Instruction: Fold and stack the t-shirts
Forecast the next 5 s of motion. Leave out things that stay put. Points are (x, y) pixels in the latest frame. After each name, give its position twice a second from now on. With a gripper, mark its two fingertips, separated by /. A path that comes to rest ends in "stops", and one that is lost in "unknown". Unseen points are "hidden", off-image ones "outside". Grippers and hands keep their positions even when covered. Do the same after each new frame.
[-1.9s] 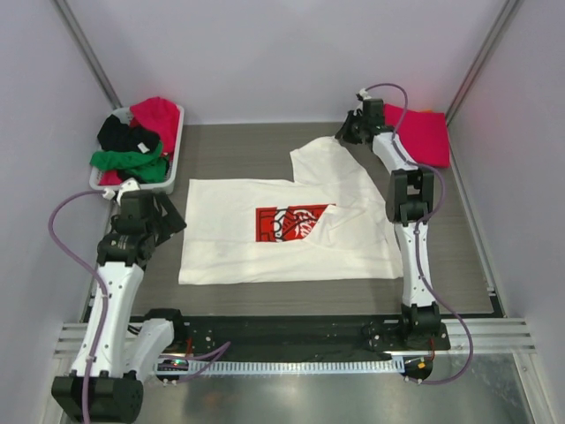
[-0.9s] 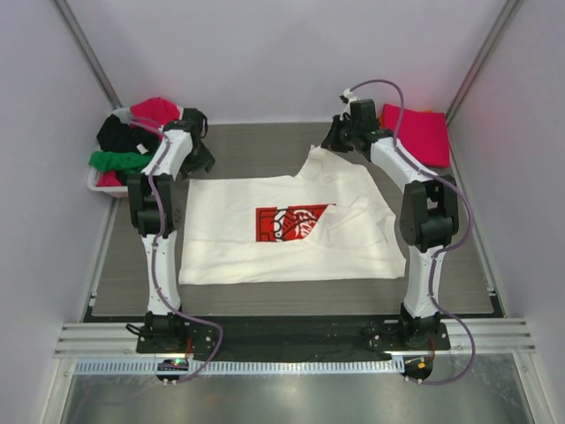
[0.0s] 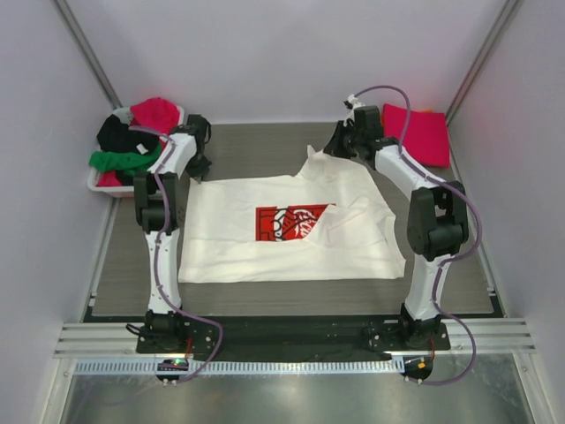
white t-shirt with red print: (294, 226) (294, 229) (293, 237) (291, 240) (291, 245) (291, 246) (291, 246) (285, 236) (286, 220) (289, 212) (289, 212)
robot's left gripper: (200, 182)/(201, 181) (199, 196)/(199, 196) (197, 205)/(197, 205) (188, 199)/(188, 199) (186, 227)/(187, 226) (168, 239)/(192, 224) (196, 230)/(220, 222) (211, 246)/(235, 240) (252, 260)/(275, 250) (289, 273)/(311, 260) (270, 235)/(298, 224)
robot's right gripper: (326, 151)/(326, 151) (340, 157)/(340, 157) (363, 183)/(363, 183) (379, 207)/(379, 207) (392, 229)/(392, 229) (388, 237)/(406, 257) (354, 225)/(371, 241) (338, 207)/(354, 223) (299, 143)/(313, 156) (279, 134)/(291, 144) (276, 124)/(292, 136)

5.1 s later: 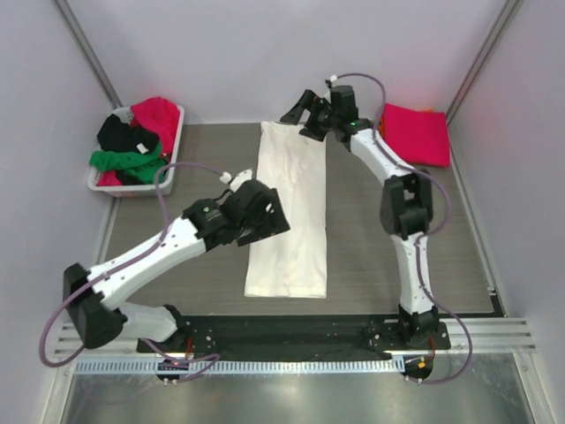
white t-shirt with red print: (289, 212) (289, 212) (289, 212) (289, 212) (291, 215) (295, 210) (295, 198) (295, 187) stops
robot's left gripper: (259, 236)/(287, 226) (223, 274)/(249, 266) (232, 290)/(251, 283) (241, 294)/(251, 289) (250, 295)/(250, 295) (255, 268)/(255, 268) (252, 209)/(252, 209) (259, 186)/(259, 186) (257, 185)/(262, 183) (246, 183)/(260, 177) (250, 240)/(265, 235)
robot's right gripper: (281, 121)/(299, 132) (317, 244)/(336, 252) (319, 284)/(331, 291) (319, 290)/(324, 292) (328, 295)/(328, 295) (336, 276)/(336, 276) (338, 210)/(339, 210) (334, 197)/(334, 197) (320, 183)/(335, 188) (308, 173)/(328, 179) (320, 227)/(340, 233)

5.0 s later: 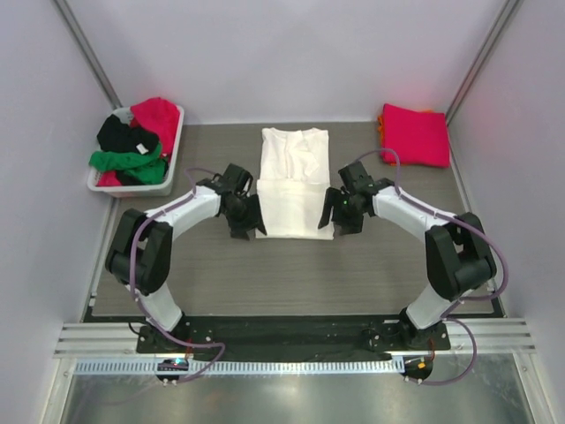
white t-shirt with red print: (295, 185) (295, 185) (295, 185) (295, 185) (293, 194) (290, 219) (290, 227) (290, 223) (294, 216) stops
robot's left gripper: (250, 238)/(265, 232) (252, 245)/(265, 239) (255, 238)/(264, 234) (260, 234)/(260, 234) (259, 232)/(259, 232) (246, 249)/(246, 249) (244, 229)/(244, 229) (248, 199)/(248, 199) (250, 192)/(251, 191) (242, 175)/(254, 169) (261, 227)/(272, 222)
robot's right gripper: (319, 227)/(339, 233) (321, 236)/(337, 242) (323, 235)/(334, 238) (327, 236)/(328, 237) (332, 238)/(332, 238) (340, 249)/(340, 249) (337, 229)/(337, 230) (331, 203)/(331, 203) (326, 192)/(326, 192) (322, 180)/(346, 188) (298, 221)/(310, 224)

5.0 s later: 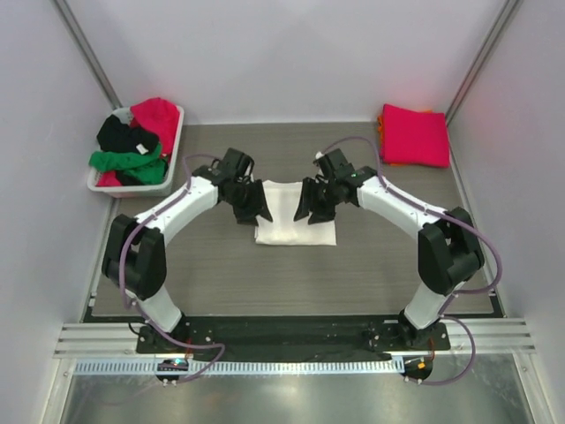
white t-shirt with red print: (295, 213) (296, 214) (304, 218) (304, 218) (304, 218) (303, 219) (312, 213) (359, 174) (394, 141) (399, 134) (404, 128)
robot's left gripper: (260, 224)/(271, 219) (263, 239)/(272, 235) (225, 232)/(237, 231) (207, 217)/(221, 215) (196, 237)/(209, 235) (190, 241)/(203, 238) stops
robot's right gripper: (296, 218)/(310, 221) (310, 235)/(320, 238) (313, 237)/(334, 243) (333, 202)/(358, 209) (324, 193)/(343, 199) (324, 193)/(326, 193) (332, 189)/(332, 189) (371, 147)/(371, 147) (397, 103)/(398, 103) (413, 93)/(414, 93) (421, 92)/(422, 92)

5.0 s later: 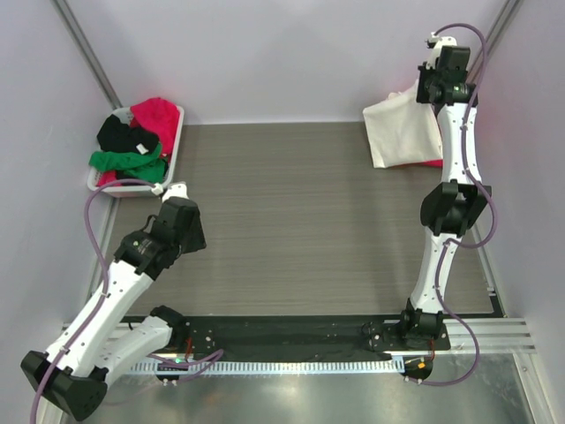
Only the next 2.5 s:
white t-shirt with red print: (403, 129) (409, 130) (413, 132) stops
robot's left gripper: (189, 239)/(201, 236) (190, 239)/(202, 237) (190, 240)/(202, 238) (187, 239)/(200, 236) (172, 238)/(204, 230) (170, 237)/(202, 229)
robot's right gripper: (422, 93)/(422, 93) (439, 91)/(440, 91) (440, 109)/(446, 109) (452, 80)/(481, 90) (427, 83)/(454, 101) (344, 231)/(366, 246)

